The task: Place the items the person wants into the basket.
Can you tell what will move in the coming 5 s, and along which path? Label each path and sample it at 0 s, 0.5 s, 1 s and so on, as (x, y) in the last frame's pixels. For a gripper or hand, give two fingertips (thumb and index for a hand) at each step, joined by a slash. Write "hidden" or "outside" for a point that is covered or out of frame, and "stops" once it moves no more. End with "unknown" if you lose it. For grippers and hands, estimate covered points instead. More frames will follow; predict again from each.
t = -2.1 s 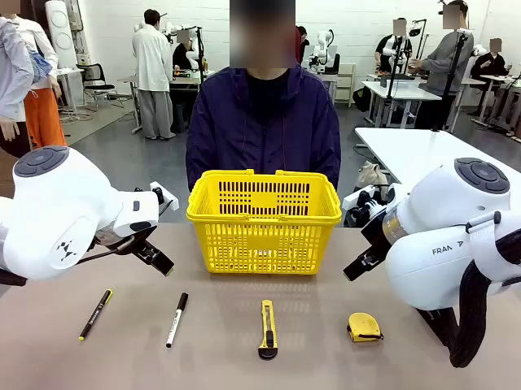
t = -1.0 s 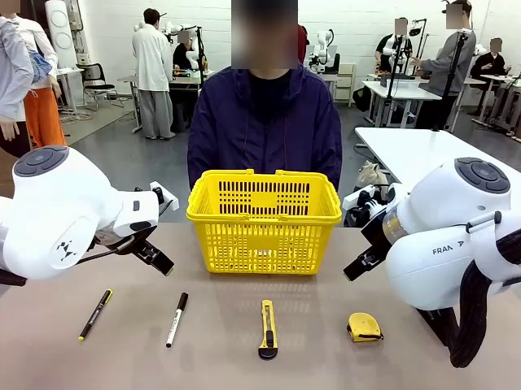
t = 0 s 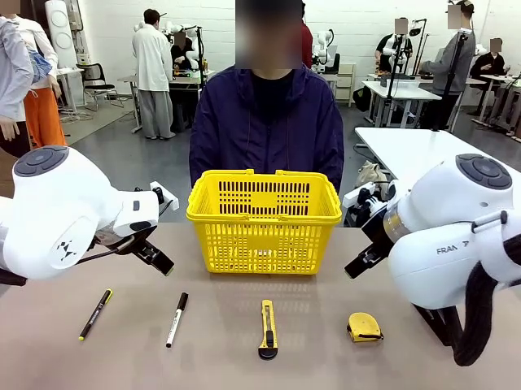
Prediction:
hand on the right: outside outside outside outside outside outside outside outside (334, 197)/(341, 205) (348, 221)/(356, 230) (355, 242)/(365, 262)
robot's left gripper: (167, 270)/(142, 252) (128, 230)/(100, 208) (102, 165)/(70, 141) (102, 164)/(69, 140) (88, 153)/(69, 144) outside outside outside outside stops
robot's right gripper: (377, 253)/(350, 271) (437, 214)/(402, 241) (480, 157)/(438, 186) (480, 154)/(438, 183) (500, 161)/(479, 173) outside outside outside outside stops

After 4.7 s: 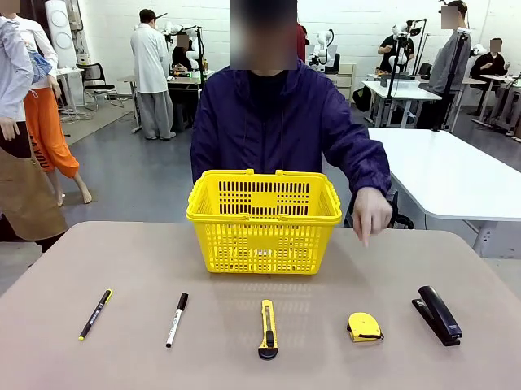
hand on the right: (358, 236)/(366, 247) (353, 245)/(364, 272) (354, 245)/(365, 271) (355, 244)/(366, 270) (356, 242)/(366, 268) (357, 239)/(367, 267) (357, 238)/(366, 266) (355, 238)/(365, 265) (353, 237)/(364, 265) outside outside
robot's right gripper: outside outside outside (484, 220)/(469, 215) (406, 249)/(369, 248) (407, 254)/(365, 261) (407, 257)/(366, 264) (405, 267)/(362, 271) (382, 305)/(338, 306) (378, 322)/(335, 323) (383, 327)/(340, 329)

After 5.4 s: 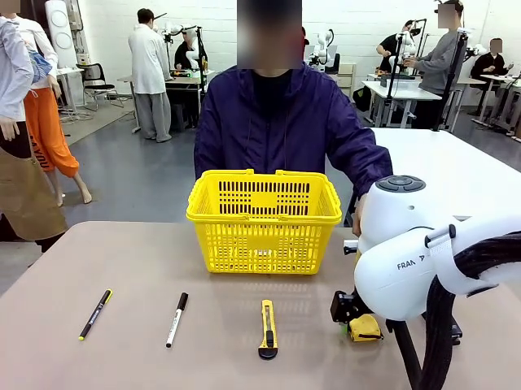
yellow tape measure: (364, 327) (365, 327) (365, 327) (373, 301) (364, 224) (329, 182) (305, 183) (295, 187) (284, 191) (280, 197) (275, 204)
hand on the right: (356, 234)/(366, 260) (357, 225)/(368, 244) outside outside outside outside outside outside outside outside outside
robot's right gripper: (388, 329)/(345, 330) (372, 336)/(358, 336) (370, 333)/(356, 333) (380, 317)/(350, 320) (399, 231)/(361, 236) (338, 174)/(309, 176) (306, 199)/(281, 200) (298, 197)/(273, 196) (298, 198)/(273, 197) (293, 205)/(269, 204) (286, 213)/(263, 212)

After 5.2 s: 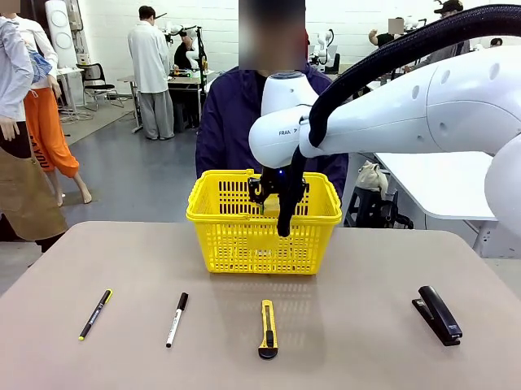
yellow tape measure: (274, 206) (277, 253) stops
robot's right gripper: (289, 212)/(260, 211) (289, 206)/(256, 206) (289, 202)/(256, 202) (357, 188)/(315, 190) (456, 232)/(404, 232) (458, 242)/(408, 242) (459, 240)/(409, 241) (502, 200)/(465, 199) outside outside outside

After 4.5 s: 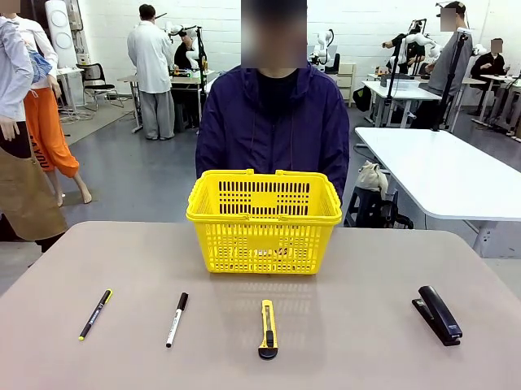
hand on the left: outside outside (172, 180)/(163, 193) (130, 205)/(114, 220) (135, 222)/(116, 247) (126, 225)/(108, 250) (122, 227)/(107, 252) (124, 224)/(109, 249) (130, 220)/(116, 244) (134, 218)/(121, 242) (134, 217)/(120, 241)
robot's left gripper: outside outside outside outside outside outside outside (56, 218)/(23, 206) (87, 262)/(48, 253) (92, 267)/(53, 259) (93, 268)/(54, 260)

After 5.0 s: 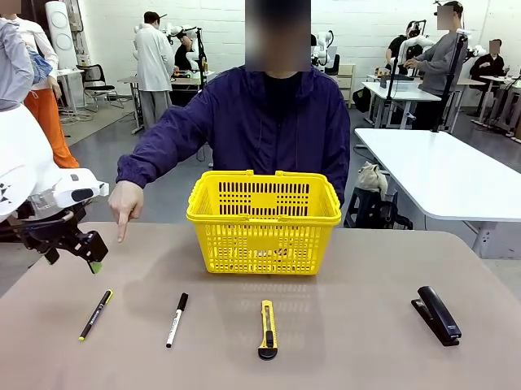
black and yellow highlighter pen: (96, 314) (96, 314) (96, 314) (96, 314) (96, 314) (96, 314) (97, 314) (91, 299) (75, 260) (59, 221) (61, 217)
robot's left gripper: (93, 268)/(54, 260) (105, 290)/(66, 282) (105, 313)/(66, 308) (112, 320)/(74, 314) (114, 318)/(76, 312) (105, 315)/(89, 312) (100, 315)/(94, 314) (101, 313)/(96, 312) (97, 300)/(92, 299) (60, 220)/(55, 219) (68, 221)/(62, 220)

